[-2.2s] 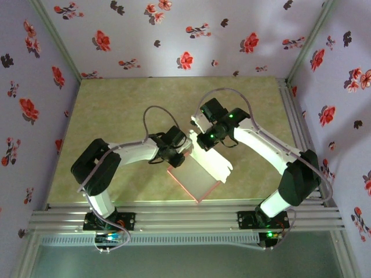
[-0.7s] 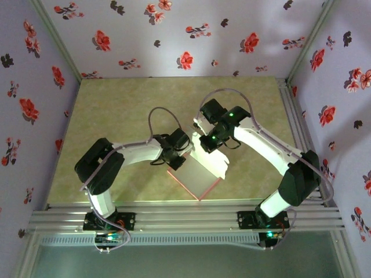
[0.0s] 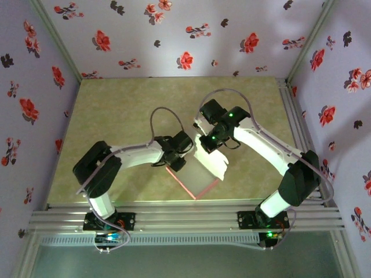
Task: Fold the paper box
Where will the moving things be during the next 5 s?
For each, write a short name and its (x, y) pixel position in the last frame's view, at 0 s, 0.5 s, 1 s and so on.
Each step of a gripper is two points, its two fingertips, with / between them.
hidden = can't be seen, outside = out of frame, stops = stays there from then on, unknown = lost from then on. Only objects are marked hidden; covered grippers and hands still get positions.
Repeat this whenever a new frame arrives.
pink paper box: (199, 166) (195, 165) (193, 163) (193, 162) (194, 161) (194, 160) (194, 159) (194, 159) (193, 159) stops
robot's left gripper: (174, 159)/(180, 164) (176, 150)/(183, 153) (172, 153)/(174, 154) (173, 153)/(175, 154) (174, 152)/(176, 153) (175, 151)/(177, 152) (172, 148)/(175, 148) (167, 140)/(172, 140) (167, 129)/(175, 130) (173, 127)/(178, 132) (175, 129)/(178, 132)
robot's right gripper: (206, 148)/(207, 147) (203, 148)/(204, 148) (200, 147)/(201, 147) (200, 147)/(200, 147) (200, 147)/(201, 147) (202, 146)/(203, 145) (200, 144)/(202, 142) (200, 144)/(202, 143) (200, 145)/(200, 144) (196, 145)/(197, 144) (196, 144)/(196, 143)

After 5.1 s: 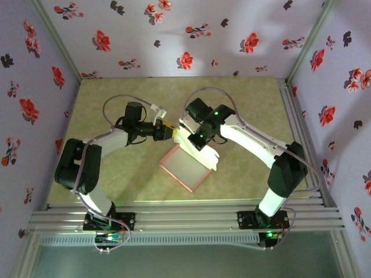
pink paper box: (190, 159) (190, 158) (192, 156) (197, 154) (195, 153) (195, 152) (196, 149) (196, 143) (197, 133) (197, 135) (197, 138)
robot's left gripper: (175, 129)/(177, 132) (177, 131)/(178, 132) (178, 130)/(179, 130) (176, 133)/(176, 133) (174, 132)/(174, 132) (173, 132)/(174, 132) (175, 132)/(175, 132) (174, 125)/(175, 125) (175, 120)/(175, 120) (175, 122)/(176, 122) (176, 127)/(177, 127)
robot's right gripper: (196, 143)/(196, 143) (196, 142)/(197, 142) (196, 142)/(199, 140) (203, 139)/(213, 134) (215, 143)/(224, 140) (221, 142)/(224, 141) (222, 138)/(222, 138) (219, 131)/(219, 131) (217, 118)/(217, 118) (218, 125)/(218, 125) (219, 128)/(219, 128)

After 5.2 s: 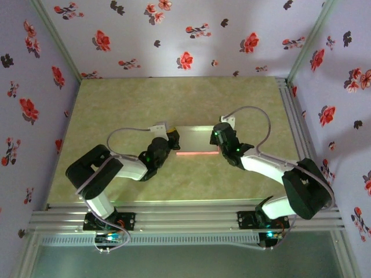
pink paper box: (197, 140) (196, 138) (196, 139) (197, 143) (197, 143) (197, 143) (198, 144) (201, 145) stops
robot's left gripper: (176, 130)/(176, 130) (176, 136)/(177, 136) (175, 141)/(176, 141) (168, 147)/(176, 147) (156, 147)/(165, 146) (160, 122)/(167, 121) (174, 138)/(180, 137) (178, 145)/(184, 144) (181, 148)/(187, 147) (182, 141)/(184, 140) (185, 144)/(187, 144)
robot's right gripper: (219, 130)/(219, 130) (218, 137)/(221, 137) (218, 142)/(230, 142) (218, 138)/(226, 140) (212, 140)/(216, 141) (212, 151)/(216, 151) stops

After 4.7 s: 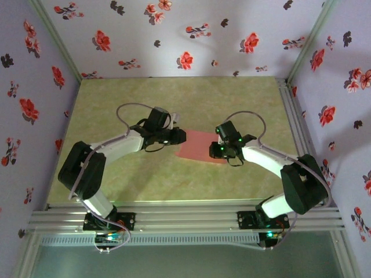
robot's left gripper: (184, 139)/(187, 138) (185, 146)/(187, 145) (185, 148)/(187, 148) (185, 148)/(187, 148) (179, 140)/(184, 139) (178, 144)/(178, 144) (181, 139)/(181, 139) (183, 139)/(183, 139) (178, 140)/(182, 139) (175, 150)/(185, 148) (178, 156)/(188, 155)
robot's right gripper: (212, 152)/(216, 153) (213, 152)/(217, 153) (214, 154)/(218, 154) (215, 155)/(218, 155) (220, 149)/(226, 150) (226, 150)/(226, 150) (225, 145)/(225, 145) (223, 147)/(223, 147) (221, 145)/(227, 146) (216, 154)/(230, 159) (212, 156)/(225, 161)

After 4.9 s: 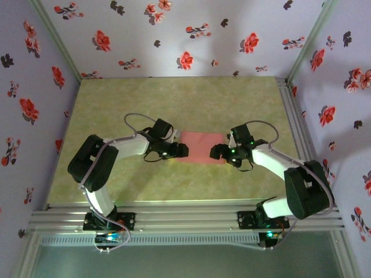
pink paper box: (202, 148) (202, 148) (201, 145) (197, 135) (197, 133) (192, 141) (192, 142) (192, 142) (192, 142) (192, 142) (194, 138)
robot's left gripper: (177, 157)/(188, 155) (179, 155)/(189, 153) (179, 155)/(189, 153) (177, 145)/(186, 143) (175, 141)/(184, 138) (171, 143)/(181, 140) (173, 142)/(183, 139) (171, 140)/(183, 137) (165, 140)/(182, 138) (170, 145)/(186, 142) (172, 140)/(187, 136)
robot's right gripper: (212, 156)/(225, 161) (212, 157)/(225, 162) (210, 155)/(223, 157) (211, 144)/(221, 146) (211, 142)/(223, 144) (216, 147)/(230, 150) (203, 144)/(217, 148) (199, 144)/(215, 150) (198, 148)/(213, 153) (197, 148)/(213, 153) (201, 142)/(217, 148)

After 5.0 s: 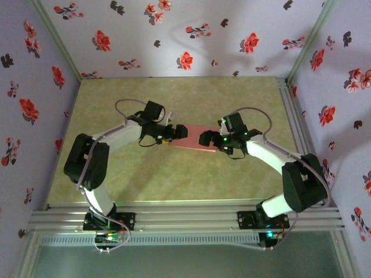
robot's left gripper: (172, 140)/(187, 136) (173, 131)/(186, 125) (171, 140)/(185, 134) (172, 143)/(187, 138) (174, 140)/(188, 135) (175, 134)/(189, 129) (175, 130)/(188, 124) (174, 129)/(187, 124) (174, 132)/(186, 126) (174, 133)/(187, 126) (174, 130)/(187, 123)
robot's right gripper: (201, 142)/(217, 148) (204, 136)/(220, 142) (202, 143)/(218, 149) (202, 144)/(217, 150) (200, 140)/(216, 146) (203, 134)/(218, 140) (205, 131)/(220, 137) (205, 128)/(220, 135) (205, 127)/(219, 135) (205, 128)/(219, 138) (206, 124)/(219, 134)

